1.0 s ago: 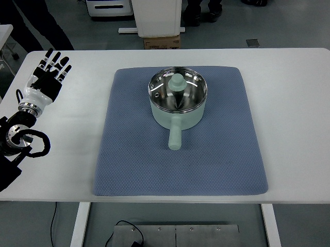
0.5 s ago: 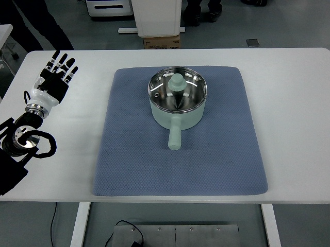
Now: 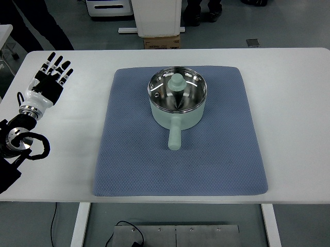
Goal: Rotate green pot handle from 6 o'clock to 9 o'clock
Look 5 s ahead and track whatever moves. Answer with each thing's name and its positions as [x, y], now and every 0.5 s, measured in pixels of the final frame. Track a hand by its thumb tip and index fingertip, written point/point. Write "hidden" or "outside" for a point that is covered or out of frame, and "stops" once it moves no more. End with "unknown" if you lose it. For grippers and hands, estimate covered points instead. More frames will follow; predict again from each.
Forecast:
green pot with lid: [177, 101] [177, 101] [177, 101] [177, 101] [177, 101] [176, 101] [174, 101] [173, 100] [172, 99] stops
black and white robot hand: [69, 62]/[54, 53] [111, 22]/[103, 1] [145, 76]/[153, 50] [179, 131]/[203, 100] [196, 168]/[230, 135] [181, 164]/[215, 133] [162, 159]/[194, 128] [140, 155]/[172, 124] [118, 151]/[149, 120] [106, 140]/[133, 108] [104, 133]/[131, 100]

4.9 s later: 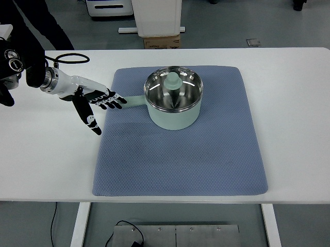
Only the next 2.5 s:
black and white robot hand: [100, 134]/[126, 102] [120, 126]/[149, 92] [102, 41]/[113, 26] [31, 21]/[24, 12] [27, 43]/[18, 36] [28, 55]/[19, 51]

